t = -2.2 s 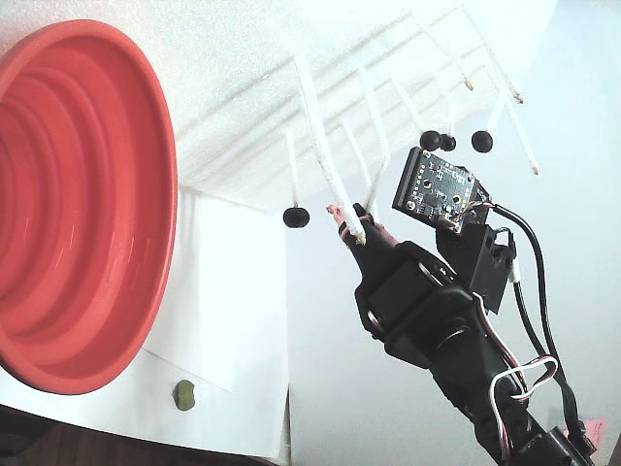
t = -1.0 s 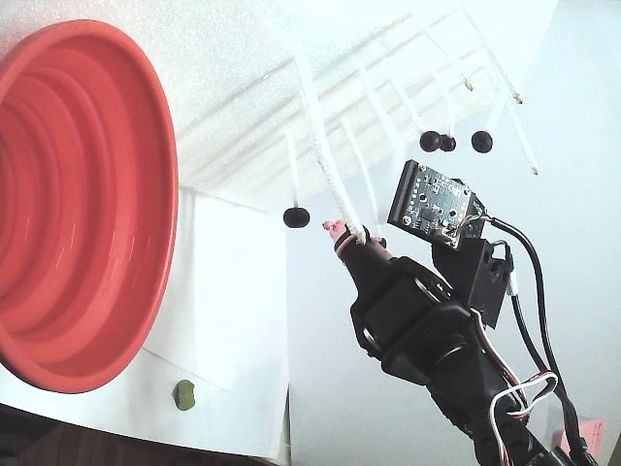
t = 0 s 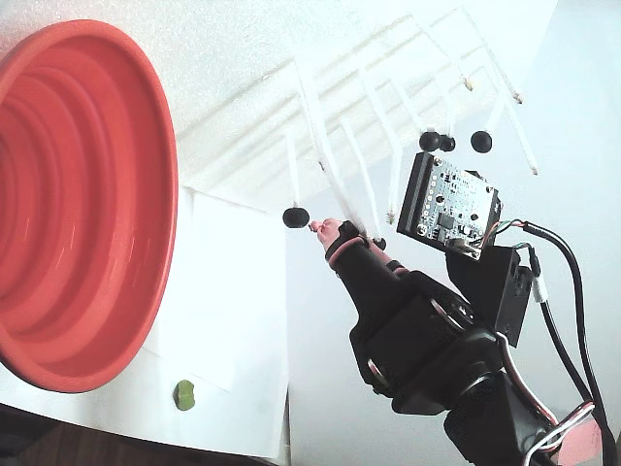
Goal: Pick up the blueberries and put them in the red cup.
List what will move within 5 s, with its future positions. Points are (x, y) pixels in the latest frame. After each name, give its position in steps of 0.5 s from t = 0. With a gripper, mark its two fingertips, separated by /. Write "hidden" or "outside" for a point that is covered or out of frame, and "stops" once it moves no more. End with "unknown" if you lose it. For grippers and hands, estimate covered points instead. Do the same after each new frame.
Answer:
blueberry: (347, 234) (331, 224) (288, 228) (244, 231) hidden hidden hidden hidden hidden hidden hidden
pink-tipped robot gripper: (323, 226)/(359, 239) (299, 217)/(346, 233) (249, 221)/(303, 236) (200, 225)/(260, 239) (179, 230)/(242, 246) (253, 230)/(310, 256) (305, 242)/(353, 270) (347, 258)/(383, 286) (389, 274)/(414, 302) (371, 282)/(396, 306) (359, 274)/(383, 295)

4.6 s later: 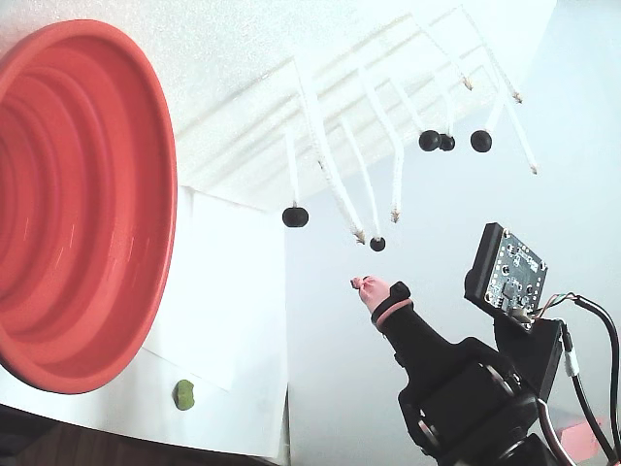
pink-tipped robot gripper: (365, 283)/(390, 306) (358, 272)/(381, 292) (356, 257)/(377, 276) (339, 247)/(363, 263) (327, 233)/(356, 251) (310, 224)/(346, 245) (289, 223)/(326, 244) (286, 215)/(323, 237) (283, 208)/(320, 229) (277, 203)/(314, 225) (270, 202)/(309, 223)

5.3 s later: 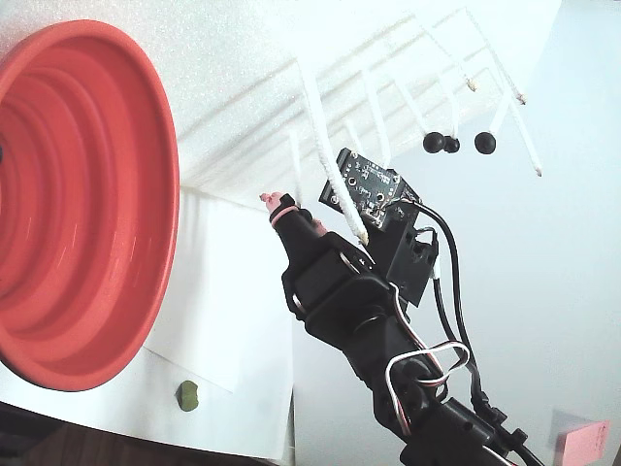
blueberry: (300, 217) (301, 217) (300, 220) (293, 233) (305, 237) (302, 245) (289, 235) (267, 223) (242, 233) (208, 233) hidden
pink-tipped robot gripper: (270, 199)/(310, 220) (275, 201)/(310, 220) (276, 207)/(308, 222) (267, 220)/(301, 234) (279, 225)/(314, 238) (275, 233)/(311, 246) (257, 222)/(298, 235) (230, 208)/(277, 223) (201, 217)/(255, 232) (163, 217)/(223, 231) (117, 210)/(179, 226)

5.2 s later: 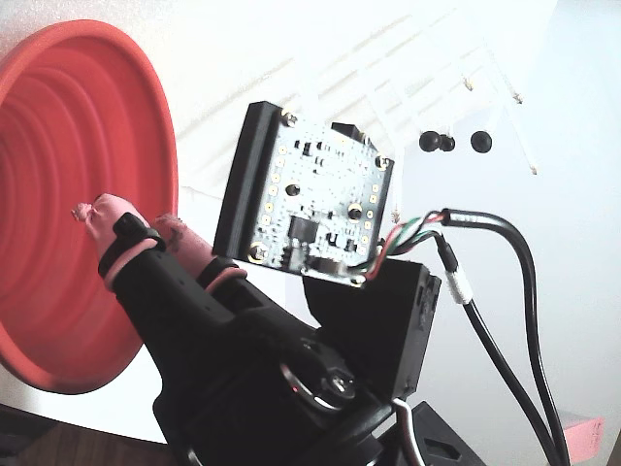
pink-tipped robot gripper: (99, 207)/(162, 224) (183, 210)/(243, 231) (267, 214)/(323, 238) (335, 229)/(378, 257) (403, 244)/(434, 275) (449, 243)/(470, 277) (459, 219)/(479, 252) (470, 194)/(488, 228) (482, 167)/(499, 198) (481, 153)/(499, 183) (477, 142)/(497, 170)

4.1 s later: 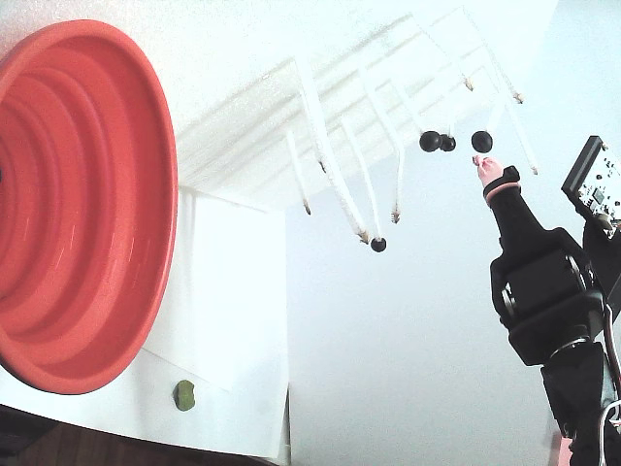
pink-tipped robot gripper: (484, 162)/(501, 192) (480, 151)/(499, 180) (477, 140)/(497, 168) (473, 130)/(495, 158) (471, 126)/(494, 154) (470, 122)/(494, 151) (470, 121)/(494, 149) (471, 124)/(494, 149) (446, 143)/(471, 164) stops

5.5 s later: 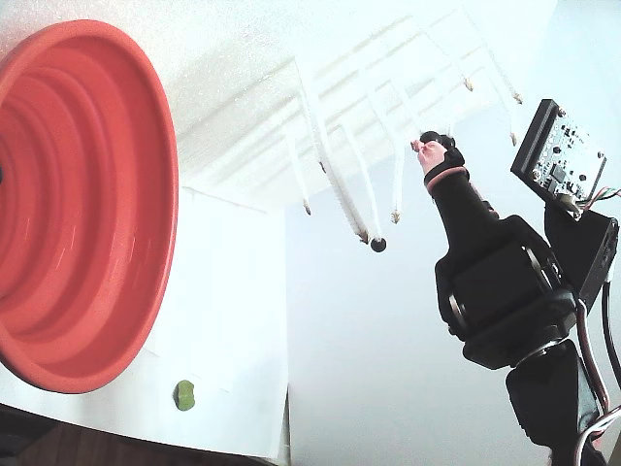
pink-tipped robot gripper: (426, 149)/(460, 178) (373, 148)/(414, 180) (319, 148)/(368, 182) (256, 179)/(311, 206) (214, 212)/(277, 231) (295, 206)/(350, 231) (375, 201)/(423, 230) (431, 192)/(471, 226) (439, 182)/(475, 216) (444, 166)/(474, 200) (446, 159)/(474, 191)

